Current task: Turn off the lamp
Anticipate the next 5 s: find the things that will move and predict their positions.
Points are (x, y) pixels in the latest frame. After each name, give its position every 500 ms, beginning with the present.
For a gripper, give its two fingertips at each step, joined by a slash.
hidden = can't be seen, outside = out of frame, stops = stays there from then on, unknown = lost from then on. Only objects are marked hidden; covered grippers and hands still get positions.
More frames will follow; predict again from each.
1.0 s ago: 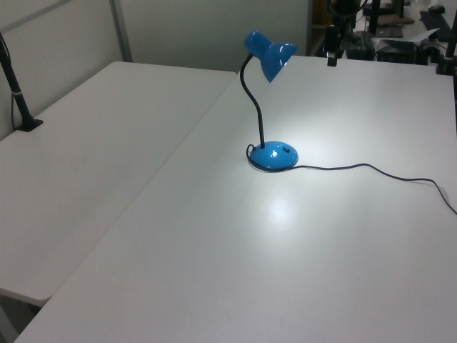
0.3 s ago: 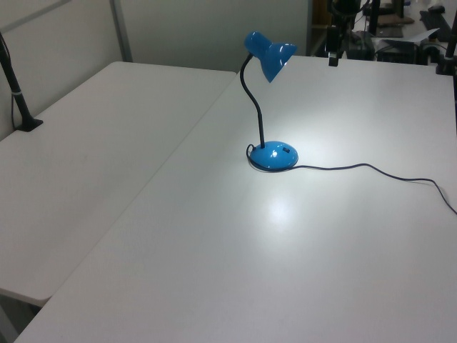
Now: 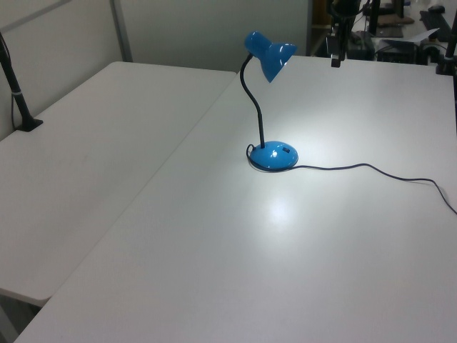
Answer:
gripper: (339, 60)/(335, 67) (334, 77)/(334, 78) (333, 123)/(333, 124) (312, 149)/(312, 149) (296, 149)/(295, 149) (288, 146)/(288, 146) (288, 149)/(288, 149) (295, 152)/(295, 152) (318, 132)/(318, 132) (328, 83)/(327, 84) (334, 53)/(329, 59)

